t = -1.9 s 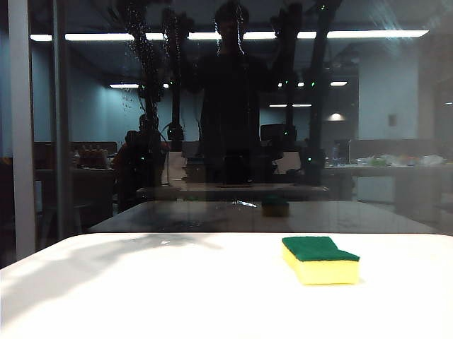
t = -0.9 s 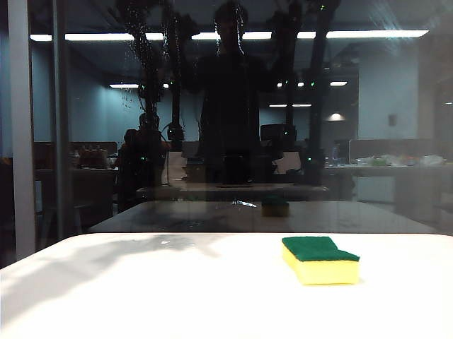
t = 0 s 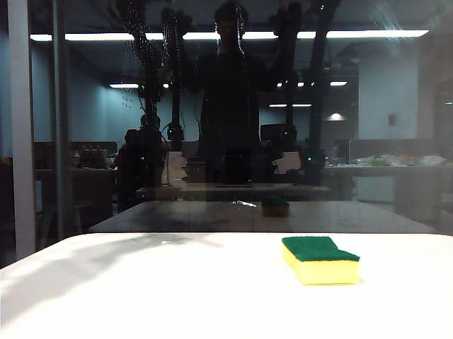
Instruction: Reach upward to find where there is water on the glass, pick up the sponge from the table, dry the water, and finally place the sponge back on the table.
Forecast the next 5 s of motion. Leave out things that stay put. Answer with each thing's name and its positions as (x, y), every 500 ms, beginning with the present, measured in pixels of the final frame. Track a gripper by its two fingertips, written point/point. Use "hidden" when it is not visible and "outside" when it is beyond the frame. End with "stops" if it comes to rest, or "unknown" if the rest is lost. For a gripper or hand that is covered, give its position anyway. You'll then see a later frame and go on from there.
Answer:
robot's left gripper: outside outside outside outside outside (180, 65)/(217, 29) (230, 137)/(270, 97) (251, 216)/(299, 174) (269, 254)/(319, 214) (283, 251)/(331, 214) (292, 272)/(346, 236)

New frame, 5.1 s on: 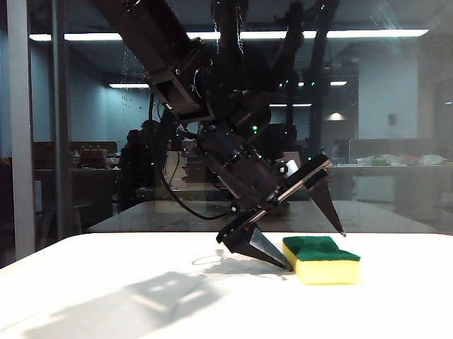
green and yellow sponge: (320, 260) (325, 260) (329, 261) (331, 238) (343, 132) (342, 20) hidden hidden hidden hidden hidden
robot's left gripper: (299, 272)/(353, 237) (299, 273)/(348, 240) (310, 273)/(332, 258) (324, 263)/(326, 261) (339, 126)/(341, 125) outside outside outside outside outside outside

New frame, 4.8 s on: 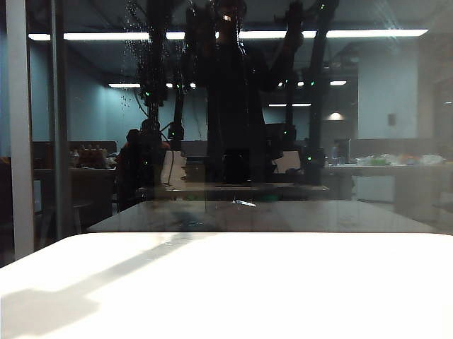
robot's left gripper: outside outside outside outside outside outside outside outside outside outside (175, 38)/(177, 37)

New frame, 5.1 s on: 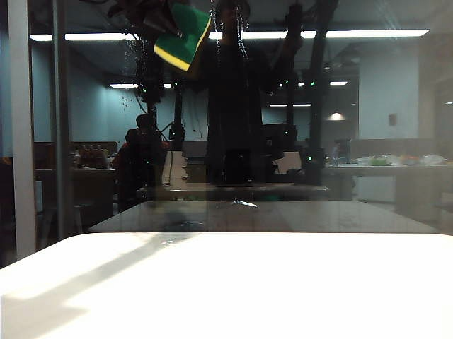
green and yellow sponge: (183, 36) hidden hidden hidden (241, 15) (194, 4) hidden hidden hidden hidden hidden
robot's left gripper: (179, 35)/(180, 34) outside outside outside (252, 17)/(253, 17) outside outside outside outside outside outside

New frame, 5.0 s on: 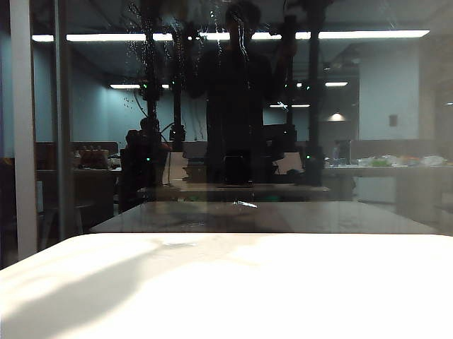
green and yellow sponge: hidden hidden hidden (7, 3) (39, 77) (45, 161) (39, 198) (69, 241) (108, 246) (126, 278) (129, 284)
robot's left gripper: outside outside outside outside (20, 58)/(21, 56) (36, 157)/(38, 155) (27, 190)/(30, 188) (72, 242)/(74, 239) (107, 247)/(109, 245) (95, 269)/(129, 236) (91, 254)/(127, 228)

